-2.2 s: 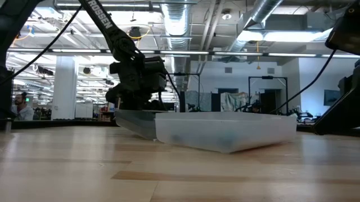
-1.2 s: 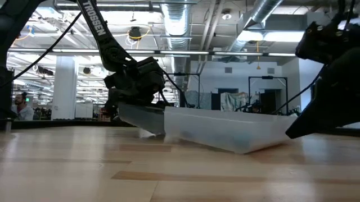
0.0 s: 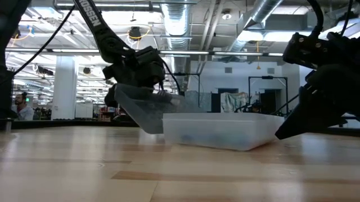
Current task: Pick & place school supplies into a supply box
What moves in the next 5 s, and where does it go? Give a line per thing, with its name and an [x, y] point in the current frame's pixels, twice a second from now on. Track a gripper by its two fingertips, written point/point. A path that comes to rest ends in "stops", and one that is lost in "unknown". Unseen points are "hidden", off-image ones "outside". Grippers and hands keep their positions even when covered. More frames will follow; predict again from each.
translucent supply box with hinged lid: [204, 122] [204, 118] [204, 111] [206, 107] [210, 115] [206, 120] [190, 120] stops
robot's left gripper: [165, 125]/[156, 126] [168, 112]/[158, 113] [173, 106]/[163, 107] [183, 86]/[172, 88] [187, 90]/[178, 92] [163, 112]/[153, 112] [150, 118]/[136, 117] [150, 118]/[135, 117] [154, 116]/[145, 119] [182, 74]/[178, 74] [188, 103]/[186, 104]
robot's right gripper: [276, 135]/[277, 133] [275, 135]/[276, 133] [272, 135]/[274, 133] [268, 134]/[269, 131] [272, 137]/[273, 134] [262, 136]/[263, 132] [234, 129]/[236, 125] [228, 128]/[230, 125] [240, 133]/[241, 129] [253, 134]/[255, 130] [257, 118]/[259, 115]

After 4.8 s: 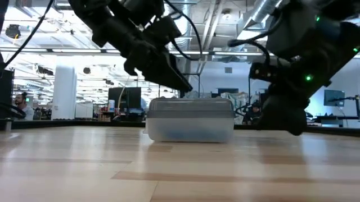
robot's left gripper: [192, 89]/[189, 90] [191, 113]/[189, 114] [190, 101]/[188, 102] [192, 97]/[190, 98] [194, 101]/[193, 102] [194, 102]/[193, 103] [195, 101]/[194, 102] [197, 64]/[196, 64] outside outside [104, 22]/[102, 20]
robot's right gripper: [258, 128]/[259, 124] [253, 92]/[255, 89] [250, 72]/[252, 70] [250, 72]/[252, 71] [250, 72]/[252, 71] [250, 73]/[252, 71] [250, 73]/[252, 72] [250, 72]/[251, 70] outside outside [248, 5]/[247, 9]

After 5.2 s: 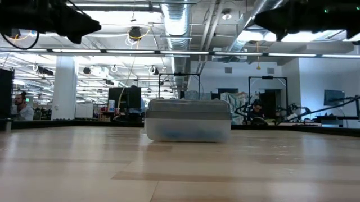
robot's left gripper: [100, 26]/[98, 23] [96, 34]/[94, 30] [94, 40]/[90, 36] [87, 25]/[81, 21] [96, 34]/[93, 31] [94, 31]/[91, 28] [97, 48]/[94, 46] [95, 50]/[92, 49] stops
robot's right gripper: [254, 16]/[253, 19] [269, 43]/[268, 46] [276, 36]/[273, 40] [288, 24]/[284, 27] [294, 21]/[290, 25] [297, 26]/[293, 29] [294, 43]/[292, 45] [307, 41]/[301, 42] [299, 42]/[294, 44] [290, 50]/[286, 51] [286, 52]/[282, 54]

